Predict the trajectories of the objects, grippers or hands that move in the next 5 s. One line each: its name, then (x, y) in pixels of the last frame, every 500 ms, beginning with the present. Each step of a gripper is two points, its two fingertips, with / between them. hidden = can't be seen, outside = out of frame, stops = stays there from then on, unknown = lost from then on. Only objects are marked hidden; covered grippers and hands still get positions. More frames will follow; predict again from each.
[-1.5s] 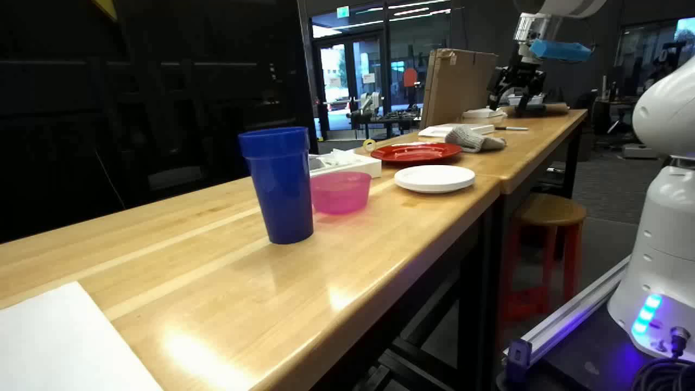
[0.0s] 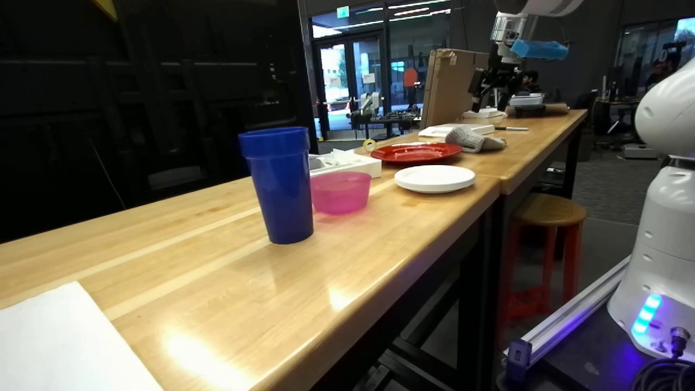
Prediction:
gripper: (500, 111)/(476, 112) (495, 114)/(472, 116) (488, 122)/(466, 121) (489, 125)/(467, 121) (483, 127)/(463, 118) (483, 130)/(462, 120) (475, 132)/(456, 117) (456, 121)/(435, 104) (429, 126)/(402, 109) stops

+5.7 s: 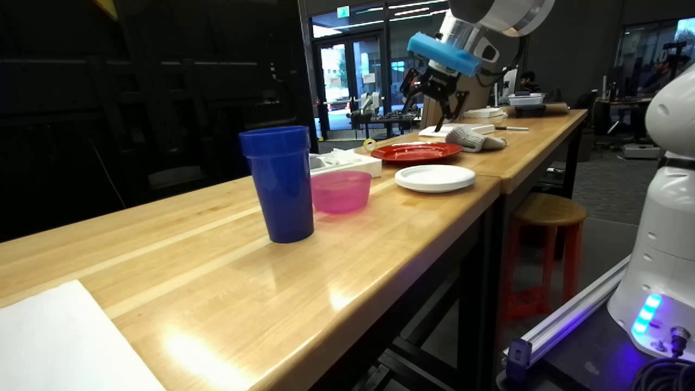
gripper: (435, 132)/(404, 115) (432, 135)/(400, 119) (429, 135)/(395, 121) (413, 135)/(379, 124) (413, 150)/(379, 141) (410, 155)/(383, 149) (395, 153)/(389, 151) (395, 161)/(395, 161) stops

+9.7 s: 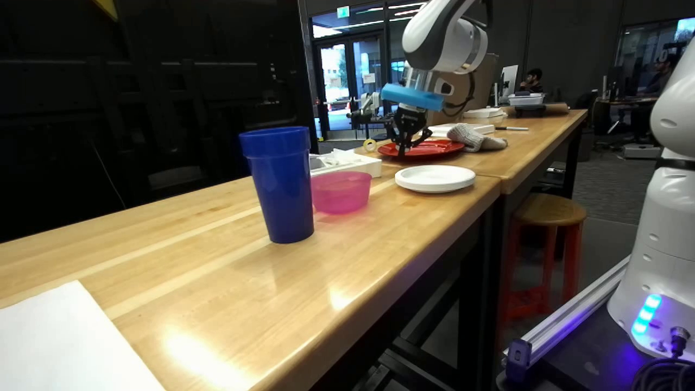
gripper: (401, 160)/(400, 160) (400, 159)/(400, 159) (405, 159)/(405, 159) (406, 156)/(405, 156) (407, 155)/(407, 155) (409, 155)/(408, 155) (411, 154)/(411, 154) (412, 155)/(412, 155) (417, 152)/(417, 152) stops

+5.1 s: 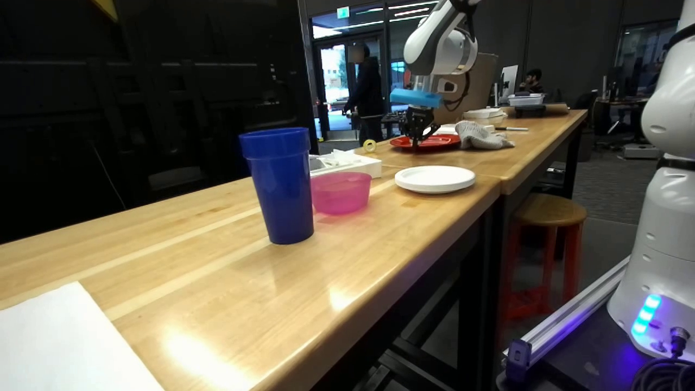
gripper: (415, 151)/(415, 151) (417, 149)/(417, 149) (412, 146)/(411, 146) (418, 145)/(401, 142) (419, 145)/(405, 143) (413, 149)/(413, 149) (417, 150)/(417, 150) (411, 144)/(410, 144) (406, 135)/(397, 134) stops

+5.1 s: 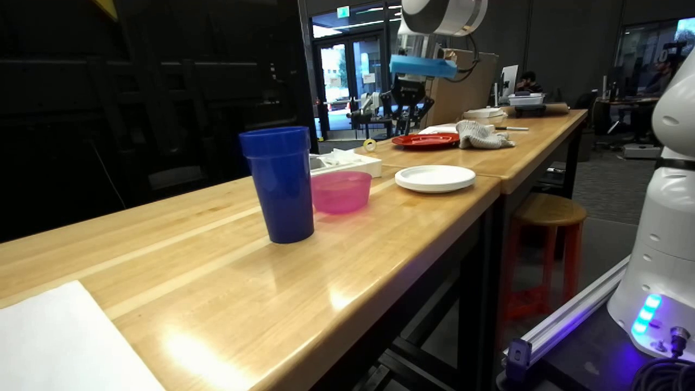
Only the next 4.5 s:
gripper: (406, 135)/(397, 135) (406, 135)/(397, 135) (406, 135)/(397, 135) (406, 135)/(397, 135) (406, 136)/(397, 135) (415, 140)/(390, 138) (413, 149)/(392, 146) (407, 158)/(405, 158) (416, 163)/(416, 163) (430, 154)/(429, 154)

